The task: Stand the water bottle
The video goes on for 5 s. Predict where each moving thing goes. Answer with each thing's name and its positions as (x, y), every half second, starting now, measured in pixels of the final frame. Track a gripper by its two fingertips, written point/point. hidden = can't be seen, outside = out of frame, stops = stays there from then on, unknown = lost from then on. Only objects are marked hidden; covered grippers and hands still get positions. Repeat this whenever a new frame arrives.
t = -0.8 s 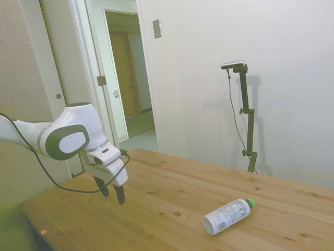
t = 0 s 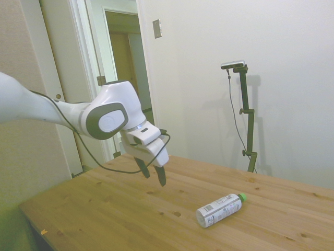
white water bottle with green cap: (221, 210) (221, 210) (220, 210) (220, 210) (220, 210) (220, 209) (220, 208) (220, 190) (211, 173) (211, 160) (211, 160)
gripper: (168, 182)/(153, 174) (199, 182)/(185, 174) (231, 190)/(216, 181) (246, 197)/(230, 188) (248, 204)/(233, 195) (248, 206)/(234, 197) (244, 202)/(237, 197) (238, 173)/(234, 171) (224, 152)/(221, 149) (220, 139)/(217, 137) (218, 141)/(216, 139)

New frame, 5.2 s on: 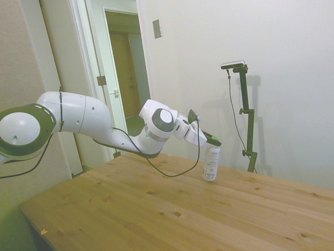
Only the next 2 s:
gripper: (219, 144)/(217, 142) (222, 145)/(220, 143) (222, 148)/(220, 145) (218, 144)/(213, 137) (196, 147)/(188, 141)

